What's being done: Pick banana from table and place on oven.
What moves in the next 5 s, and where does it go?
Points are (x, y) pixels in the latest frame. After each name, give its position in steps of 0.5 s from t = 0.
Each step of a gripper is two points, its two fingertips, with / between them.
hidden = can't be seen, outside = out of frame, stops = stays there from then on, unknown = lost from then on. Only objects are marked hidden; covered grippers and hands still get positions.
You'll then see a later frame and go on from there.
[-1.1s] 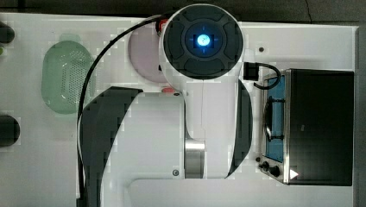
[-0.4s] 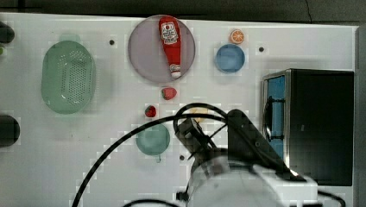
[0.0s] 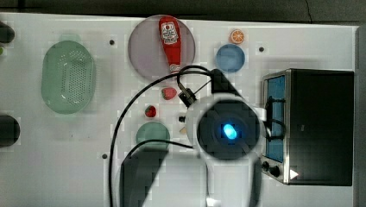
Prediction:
peeled yellow banana: (194, 121) (194, 121) (194, 121) hidden hidden hidden hidden (276, 110) (324, 118) hidden hidden
gripper: (214, 132)/(191, 104) (203, 133)/(186, 113) (203, 129)/(188, 110) (202, 133)/(189, 116) (195, 123)/(189, 116) (199, 132)/(192, 124) (217, 125)/(207, 112) (281, 128)/(272, 113) (332, 137)/(322, 127) (341, 143)/(321, 127) (343, 136)/(314, 118)

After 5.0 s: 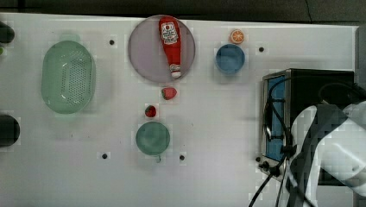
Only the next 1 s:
gripper: (342, 136)/(314, 118) (324, 132)/(292, 108) (231, 118)/(199, 89)

